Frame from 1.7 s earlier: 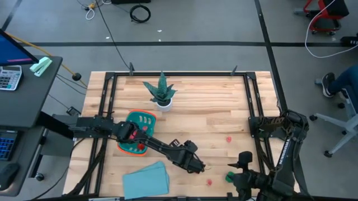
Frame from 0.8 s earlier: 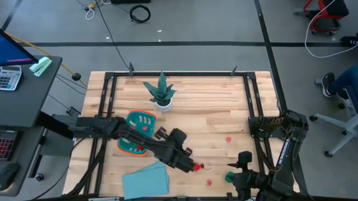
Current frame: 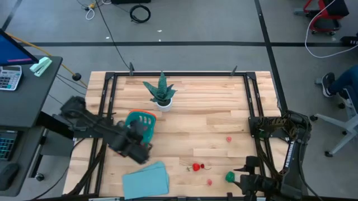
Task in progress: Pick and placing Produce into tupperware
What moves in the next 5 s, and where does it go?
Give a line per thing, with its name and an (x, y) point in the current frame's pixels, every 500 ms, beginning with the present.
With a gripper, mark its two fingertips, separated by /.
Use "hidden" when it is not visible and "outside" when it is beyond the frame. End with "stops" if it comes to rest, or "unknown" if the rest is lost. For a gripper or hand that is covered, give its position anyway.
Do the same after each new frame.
red toy fruit: (196, 167) (196, 167) (196, 167) (196, 167) hidden hidden hidden hidden hidden (148, 128) hidden
robot's left gripper: (138, 136)/(138, 136) (133, 143)/(135, 144) (136, 138)/(143, 143) (152, 140)/(157, 146) (159, 139)/(163, 145) (159, 139)/(163, 146) (157, 145)/(160, 151) (158, 144)/(160, 150) (150, 132)/(152, 137) (137, 104)/(139, 108) (141, 105)/(143, 109)
robot's right gripper: (233, 181)/(234, 170) (233, 182)/(234, 170) (229, 182)/(229, 171) (206, 176)/(207, 166) (190, 174)/(190, 164) (189, 171)/(189, 161) (188, 166)/(188, 163) (185, 159)/(185, 159) (157, 136)/(157, 135) (138, 127)/(138, 127) (133, 133)/(134, 130)

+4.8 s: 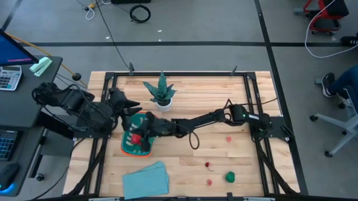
robot's left gripper: (140, 104)/(142, 108) (142, 108)/(143, 112) (169, 127)/(170, 135) (193, 149)/(193, 157) (201, 157)/(201, 167) (208, 162)/(207, 172) (207, 158)/(206, 168) (207, 158)/(206, 168) (207, 159)/(207, 169) (206, 160)/(206, 166) (210, 164)/(210, 164)
robot's right gripper: (131, 131)/(132, 130) (142, 137)/(143, 131) (194, 164)/(194, 157) (213, 169)/(214, 162) (212, 167)/(214, 160) (212, 166)/(214, 160) (212, 167)/(214, 160) (212, 167)/(214, 160) (212, 166)/(214, 160) (209, 163)/(211, 156) (209, 163)/(211, 156)

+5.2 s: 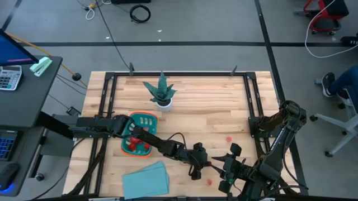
robot's left gripper: (209, 164)/(209, 166) (209, 158)/(208, 167) (209, 156)/(209, 165) (209, 159)/(209, 161) (196, 139)/(196, 139) (145, 122)/(145, 123) (130, 127)/(132, 129) (136, 127)/(140, 134) (149, 128)/(151, 135) (152, 126)/(154, 133) (152, 126)/(154, 133)
robot's right gripper: (209, 164)/(212, 157) (209, 164)/(211, 158) (209, 164)/(211, 157) (208, 163)/(210, 156) (209, 165)/(211, 158) (213, 172)/(215, 166) (211, 170)/(213, 164) (206, 161)/(209, 154) (217, 147)/(221, 143) (227, 144)/(231, 139) (227, 141)/(233, 136)

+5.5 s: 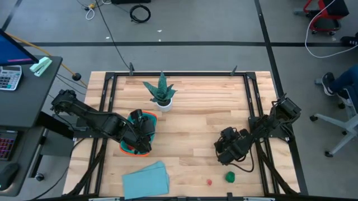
robot's left gripper: (152, 127)/(154, 133) (152, 127)/(154, 133) (152, 127)/(154, 133) (146, 109)/(148, 113) (139, 97)/(141, 99) (138, 96)/(141, 101) (139, 97)/(143, 102) (148, 103)/(151, 109) (154, 108)/(156, 114) stops
robot's right gripper: (224, 138)/(230, 135) (225, 138)/(228, 137) (212, 135)/(213, 135) (173, 129)/(174, 128) (139, 135)/(140, 133) (139, 136)/(140, 131) (184, 157)/(185, 150) (221, 196)/(221, 186) (224, 198)/(223, 189) (223, 194)/(223, 182) (231, 191)/(229, 180)

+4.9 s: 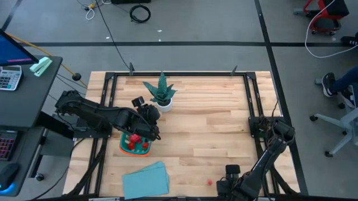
green toy vegetable: hidden (240, 169) (239, 167) (243, 167) (244, 162) (243, 162) (243, 163) (217, 153) (184, 141) (151, 129) (147, 131)
robot's left gripper: (154, 108)/(157, 114) (154, 108)/(157, 114) (154, 108)/(157, 114) (154, 108)/(157, 114) (154, 108)/(157, 114) (154, 108)/(157, 114) (154, 108)/(157, 114) (153, 97)/(156, 103) (151, 67)/(156, 73) (141, 47)/(147, 53) (138, 52)/(144, 57)
robot's right gripper: (229, 193)/(228, 181) (233, 182)/(231, 171) (233, 174)/(231, 164) (241, 174)/(238, 164) (244, 168)/(242, 158) (245, 166)/(243, 157) (243, 166)/(242, 158) (217, 164)/(218, 156) (168, 152)/(172, 144) (143, 131)/(147, 125) (141, 132)/(144, 123)

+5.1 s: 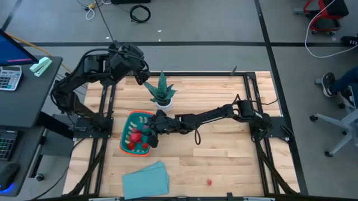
pink raspberry: (209, 182) (209, 182) (209, 182) (209, 182) (209, 182) (209, 182) hidden hidden hidden hidden (140, 121)
robot's left gripper: (138, 52)/(144, 57) (146, 62)/(151, 67) (167, 107)/(168, 113) (188, 161)/(186, 167) (206, 180)/(203, 188) (209, 178)/(206, 187) (210, 176)/(209, 183) (193, 156)/(193, 157) (158, 123)/(158, 125) (133, 118)/(134, 120) (133, 118)/(137, 123)
robot's right gripper: (142, 133)/(145, 124) (154, 143)/(157, 135) (192, 175)/(192, 163) (214, 200)/(213, 185) (208, 193)/(209, 180) (203, 188)/(205, 175) (204, 187)/(205, 174) (204, 187)/(205, 174) (206, 190)/(207, 177) (205, 185)/(207, 173) (191, 164)/(195, 153)

